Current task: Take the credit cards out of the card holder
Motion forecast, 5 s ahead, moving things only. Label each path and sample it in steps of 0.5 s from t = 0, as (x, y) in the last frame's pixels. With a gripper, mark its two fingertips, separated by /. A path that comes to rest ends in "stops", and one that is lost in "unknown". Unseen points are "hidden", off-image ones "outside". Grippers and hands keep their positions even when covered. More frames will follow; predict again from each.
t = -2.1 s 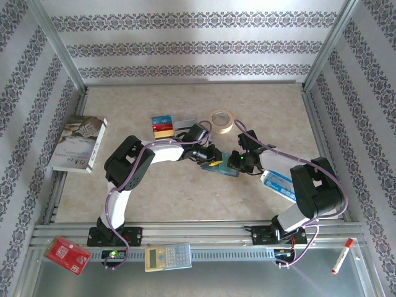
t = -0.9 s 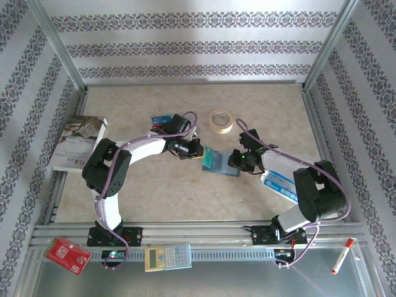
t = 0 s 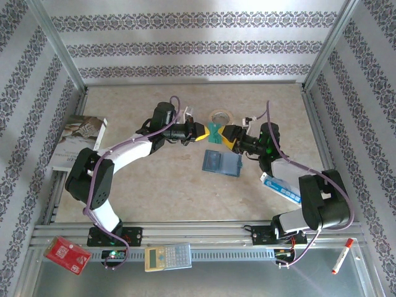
green credit card: (215, 133) (217, 126) (217, 124) (202, 122) (187, 119) (181, 121) (191, 131) (187, 132) stops
robot's left gripper: (209, 133)/(210, 133) (211, 127)/(211, 127) (212, 123)/(212, 121) (213, 124)/(213, 123) (185, 117)/(185, 117) (180, 119)/(180, 119) (192, 129)/(192, 130) (189, 131)/(189, 131) stops
robot's right gripper: (219, 130)/(222, 137) (220, 124)/(220, 124) (219, 122)/(219, 123) (219, 123)/(218, 125) (232, 128)/(234, 138) (235, 136)/(244, 147) (235, 139)/(245, 150) stops

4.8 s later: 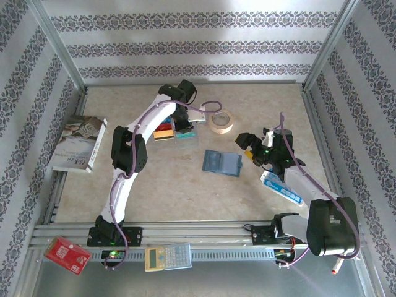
teal card holder wallet: (222, 163) (222, 163) (222, 163) (222, 163) (222, 163) (222, 163) (222, 163) (223, 163) (223, 163) (219, 163) (213, 163)
robot's left gripper: (187, 130)/(187, 131) (186, 122)/(189, 128) (165, 131)/(181, 134) (165, 138)/(182, 134) (183, 147)/(194, 142) (205, 164)/(211, 161) (206, 168)/(211, 165) (211, 168)/(213, 167) (215, 165)/(215, 164) (207, 162)/(207, 162) (212, 160)/(219, 158)
robot's right gripper: (236, 139)/(245, 150) (226, 145)/(239, 154) (212, 157)/(231, 158) (215, 162)/(234, 161) (219, 161)/(234, 161) (219, 161)/(233, 161) (220, 161)/(233, 161) (220, 160)/(232, 161) (224, 159)/(235, 162) (227, 152)/(239, 155) (232, 149)/(244, 153)

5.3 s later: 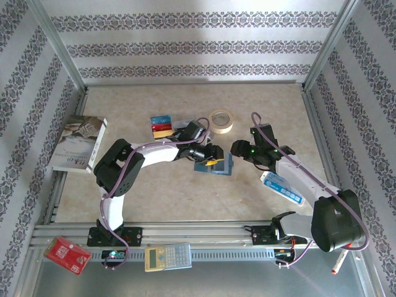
blue credit card: (218, 163) (218, 163) (218, 162) (206, 152) (195, 141) (183, 131) (168, 118) (160, 113) (159, 116) stops
robot's left gripper: (218, 162)/(225, 159) (209, 159)/(215, 156) (211, 163)/(215, 161) (214, 162)/(215, 162) (203, 158)/(203, 158) (180, 131)/(180, 131) (161, 109)/(162, 109) (157, 112)/(157, 113) (157, 114)/(157, 114) (157, 117)/(157, 117) (158, 118)/(158, 120)
robot's right gripper: (234, 147)/(246, 152) (223, 157)/(230, 158) (221, 163)/(225, 164) (221, 163)/(225, 164) (223, 161)/(227, 162) (222, 140)/(234, 144) (222, 140)/(239, 145) stops

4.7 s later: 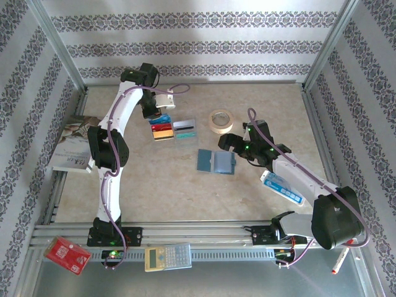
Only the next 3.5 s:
robot's left gripper: (157, 117)/(157, 117) (158, 116)/(159, 119) (161, 102)/(164, 108) (128, 94)/(151, 104) (93, 139)/(117, 131) (95, 148)/(117, 140) (114, 142)/(136, 140) (116, 138)/(137, 136)
robot's right gripper: (221, 141)/(238, 148) (221, 141)/(238, 148) (223, 137)/(241, 143) (241, 122)/(262, 126) (281, 121)/(303, 132) (274, 136)/(295, 144) (260, 134)/(281, 136) (261, 134)/(282, 136)

